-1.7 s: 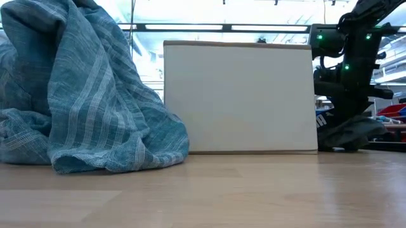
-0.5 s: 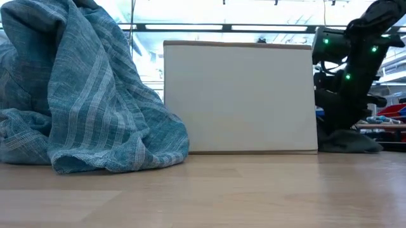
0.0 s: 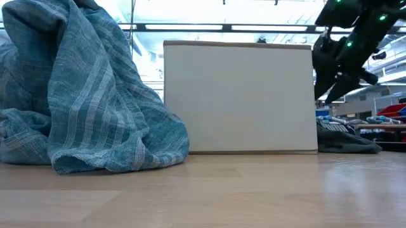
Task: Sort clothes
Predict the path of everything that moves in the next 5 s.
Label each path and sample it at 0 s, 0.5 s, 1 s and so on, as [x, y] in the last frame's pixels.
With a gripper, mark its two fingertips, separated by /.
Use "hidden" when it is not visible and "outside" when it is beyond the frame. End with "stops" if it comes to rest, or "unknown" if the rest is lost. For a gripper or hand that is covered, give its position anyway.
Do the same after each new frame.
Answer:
blue striped garment: [82, 95] [109, 83] [136, 71] [177, 42] [202, 34] [208, 58] [206, 77] [207, 87] [208, 84] stops
robot's left gripper: [98, 10]/[98, 10] outside outside outside outside [206, 18]/[206, 18] [213, 87]/[215, 86] [208, 93]/[212, 90] [195, 41]/[197, 36] [155, 51]/[157, 46] [144, 91]/[147, 87]
robot's right gripper: [312, 99]/[325, 102] [326, 89]/[338, 95] [320, 69]/[328, 79] [317, 56]/[324, 67] [317, 56]/[324, 67] stops

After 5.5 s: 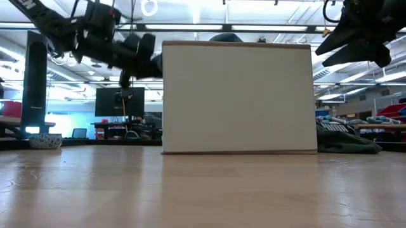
blue striped garment: [213, 82] [217, 81] [223, 87] hidden hidden hidden hidden hidden hidden hidden hidden
white cardboard box: [239, 98] [239, 98] [239, 98] [239, 98] [239, 98] [239, 98] [239, 98] [237, 98] [236, 99] [234, 99] [223, 99]
robot's left gripper: [165, 76]/[165, 76] [198, 51]/[198, 51] [224, 89]/[224, 89] [228, 104]/[228, 104] [216, 62]/[216, 62] [200, 36]/[200, 36] [154, 33]/[154, 33] [130, 61]/[130, 61] [129, 66]/[129, 66] [127, 72]/[127, 72] [123, 76]/[122, 76]
robot's right gripper: [316, 54]/[322, 64] [316, 54]/[322, 64] [316, 53]/[322, 64] [316, 54]/[322, 64] [316, 54]/[322, 64] [317, 54]/[323, 64] [318, 56]/[323, 65] [326, 66]/[332, 74] [313, 94]/[322, 97] [313, 122]/[324, 122] [319, 149]/[330, 147]

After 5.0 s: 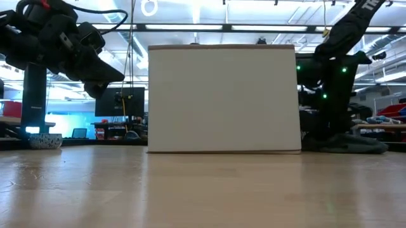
dark grey garment: [338, 139] [325, 116] [293, 50] [256, 31] [229, 37] [233, 60] [229, 65] [224, 67] stops
white cardboard box: [223, 99] [221, 99] [221, 99] [221, 99] [221, 99] [221, 99] [218, 99] [214, 99] stops
robot's left gripper: [123, 76]/[122, 76] [124, 77]/[123, 77] [119, 67]/[119, 67] [121, 70]/[121, 70] [116, 56]/[116, 56] [104, 44]/[104, 44] [103, 52]/[103, 52] stops
robot's right gripper: [319, 149]/[330, 147] [322, 98]/[323, 98] [293, 25]/[293, 25] outside [229, 12]/[229, 12] [236, 75]/[236, 75] [223, 73]/[225, 75] [243, 28]/[246, 35] [311, 2]/[312, 11] [317, 40]/[315, 49] [318, 78]/[315, 87]

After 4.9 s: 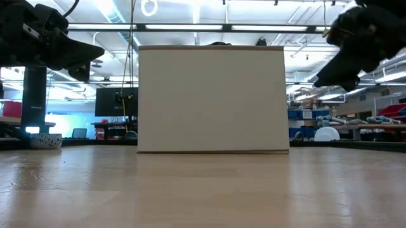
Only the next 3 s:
robot's right gripper: [316, 76]/[314, 84] [323, 81]/[318, 89] [326, 74]/[319, 79] [327, 90]/[319, 94] [325, 87]/[317, 91] stops

